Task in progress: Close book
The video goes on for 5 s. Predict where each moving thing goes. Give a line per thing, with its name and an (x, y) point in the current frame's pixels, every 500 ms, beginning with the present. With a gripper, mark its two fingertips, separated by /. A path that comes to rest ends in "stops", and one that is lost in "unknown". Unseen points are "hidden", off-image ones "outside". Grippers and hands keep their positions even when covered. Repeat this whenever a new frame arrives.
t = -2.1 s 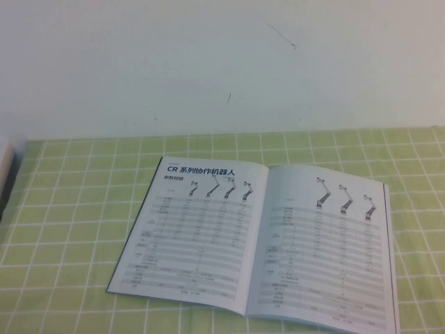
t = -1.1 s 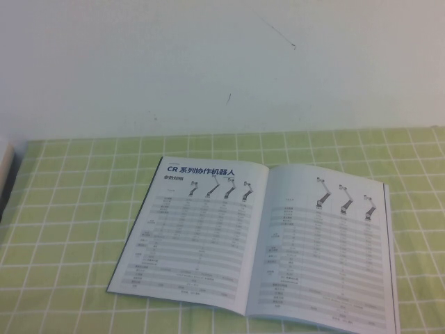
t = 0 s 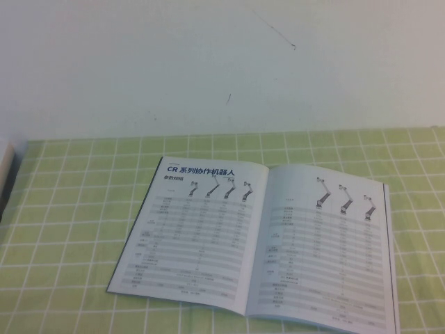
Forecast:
left gripper: outside outside outside outside outside (49, 245)/(48, 230) (100, 224)/(100, 212) (146, 207)/(147, 196) (145, 215)/(160, 201) (147, 219)/(172, 207) (139, 219)/(170, 211)

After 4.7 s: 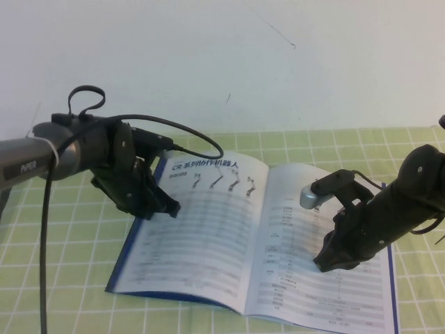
robot catalog book: (258, 241) (261, 243) (289, 241) (300, 234) (312, 238) (325, 249) (328, 251) stops
left gripper: (149, 219)/(177, 210) (141, 220)/(171, 210) (191, 232)/(206, 207) (251, 202)/(258, 187) (261, 180)/(265, 168) (236, 162)/(243, 149) (130, 190)/(132, 131) (85, 311)/(85, 243) (74, 327)/(76, 317) (29, 306)/(35, 291) outside
right gripper: (322, 271)/(315, 262) (321, 271)/(314, 261) (321, 270)/(314, 260) (378, 225)/(369, 217) outside outside outside outside outside outside outside

